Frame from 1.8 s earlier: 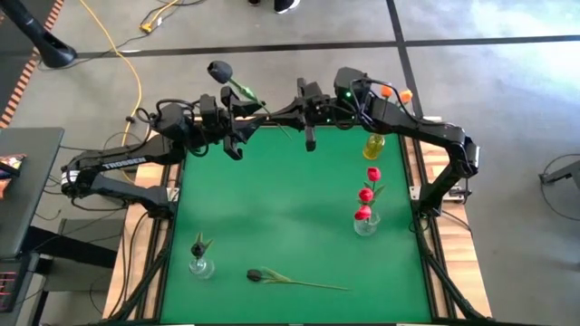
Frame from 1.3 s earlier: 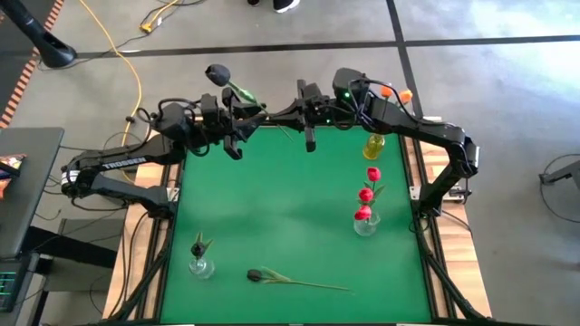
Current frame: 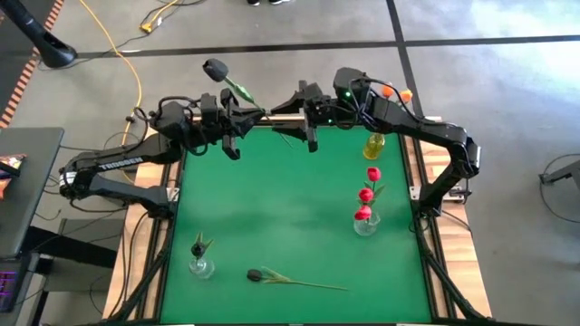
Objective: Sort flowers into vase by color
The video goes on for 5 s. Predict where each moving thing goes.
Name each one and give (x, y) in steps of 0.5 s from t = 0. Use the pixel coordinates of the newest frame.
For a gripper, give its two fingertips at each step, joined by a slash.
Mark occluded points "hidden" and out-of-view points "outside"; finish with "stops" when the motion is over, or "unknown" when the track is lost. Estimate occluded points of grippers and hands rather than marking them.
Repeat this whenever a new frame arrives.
black tulip: (246, 98) (230, 118) (173, 151) (169, 185) (160, 211) (170, 227) (172, 233) (176, 238) (171, 239) (177, 241) (185, 243)
robot's left gripper: (265, 111)/(265, 111) (242, 141)/(242, 141) (194, 171)/(194, 171) (184, 203)/(184, 203) (176, 228)/(176, 228) (180, 242)/(180, 242) (179, 247)/(179, 247) (184, 253)/(184, 253) (181, 250)/(181, 250) (183, 251)/(183, 251) (189, 256)/(189, 256)
robot's right gripper: (273, 128)/(272, 112) (289, 132)/(288, 117) (287, 153)/(285, 139) (281, 167)/(283, 152) (281, 174)/(283, 158) (280, 170)/(284, 156) (280, 167)/(284, 154) (280, 159)/(284, 147) (280, 155)/(285, 144) stops

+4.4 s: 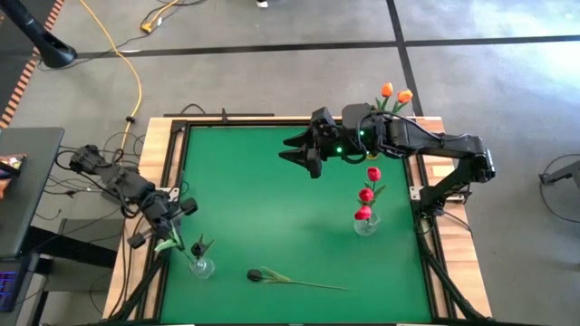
black tulip: (175, 240) (184, 244) (188, 243) stops
robot's left gripper: (183, 251)/(183, 251) (189, 256)/(189, 256) (191, 255)/(191, 255) (198, 249)/(193, 253) (200, 248)/(191, 256) (186, 242)/(174, 252) (184, 213)/(178, 227) (177, 161)/(177, 177) (176, 159)/(176, 176) (176, 153)/(178, 168) (176, 154)/(178, 168)
robot's right gripper: (280, 154)/(285, 144) (280, 154)/(285, 144) (280, 155)/(285, 144) (280, 156)/(285, 145) (280, 159)/(283, 148) (280, 161)/(283, 149) (291, 173)/(288, 155) (318, 265)/(311, 244) (319, 312)/(317, 292) (311, 316)/(310, 296) (304, 306)/(307, 288)

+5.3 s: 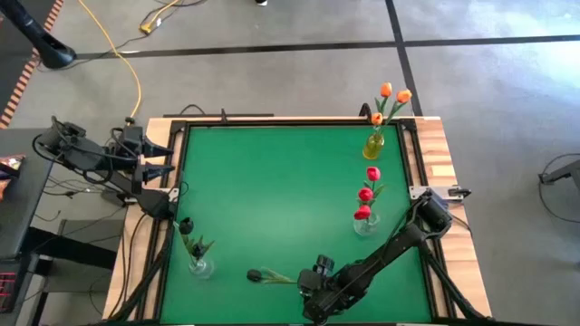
black tulip: (290, 281) (291, 278) (291, 273) (287, 257) (279, 208) (268, 169) (263, 158) (261, 151) (259, 149) (258, 148) (219, 161)
robot's left gripper: (176, 154)/(178, 168) (176, 156)/(177, 170) (176, 156)/(177, 170) (177, 152)/(178, 168) (181, 146)/(177, 164) (222, 165)/(220, 189) (268, 158)/(267, 178) (280, 162)/(276, 181) (280, 164)/(279, 172) (278, 166)/(278, 166) (232, 190)/(232, 190)
robot's right gripper: (304, 294)/(309, 278) (307, 286)/(313, 272) (311, 282)/(312, 281) (312, 270)/(312, 269) (304, 227)/(305, 227) (282, 195)/(282, 194) (278, 185)/(278, 185) (275, 172)/(276, 171) (275, 172)/(275, 172) (275, 177)/(276, 166) (285, 182)/(287, 154)

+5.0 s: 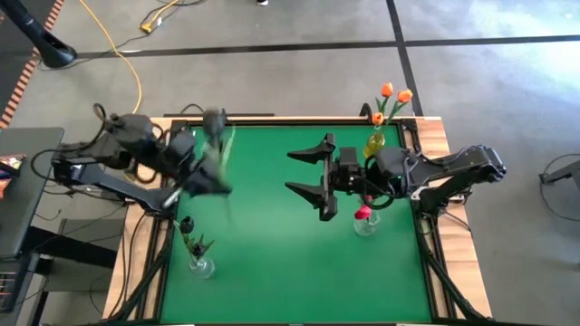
black tulip: (219, 161) (190, 198) (160, 236) (148, 254) (163, 251) (175, 255) (183, 258) (185, 259) (187, 264) (188, 269) (188, 269)
robot's left gripper: (232, 190)/(232, 190) (156, 260)/(156, 260) (158, 278)/(158, 278) (160, 264)/(160, 264) (176, 261)/(176, 261) (182, 262)/(182, 262) (193, 266)/(193, 266) (195, 264)/(194, 265) (193, 265)/(184, 273) (180, 260)/(171, 267) (175, 227)/(167, 234)
robot's right gripper: (285, 182)/(287, 154) (284, 185)/(286, 158) (284, 185)/(286, 162) (283, 179)/(287, 159) (282, 175)/(288, 158) (283, 187)/(288, 169) (284, 190)/(289, 172) (284, 190)/(289, 172) (284, 193)/(288, 175) (284, 197)/(287, 178) (294, 177)/(297, 157)

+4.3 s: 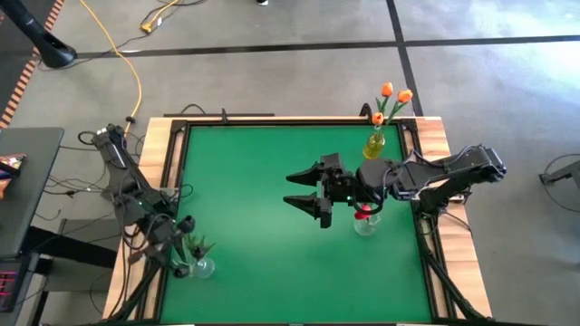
robot's left gripper: (185, 265)/(175, 272) (177, 245)/(167, 253) (175, 193)/(170, 199) (179, 161)/(179, 161) (188, 165)/(188, 165) (194, 167)/(194, 167) (209, 160)/(209, 160) (193, 156)/(193, 156) (211, 170)/(211, 170) (222, 185)/(222, 185) (225, 183)/(225, 183)
robot's right gripper: (284, 197)/(287, 178) (288, 191)/(291, 171) (311, 153)/(316, 133) (350, 132)/(358, 116) (369, 132)/(375, 122) (366, 141)/(367, 140) (360, 150)/(360, 150) (363, 157)/(363, 157) (361, 163)/(361, 163) (360, 166)/(360, 166) (357, 176)/(357, 175)

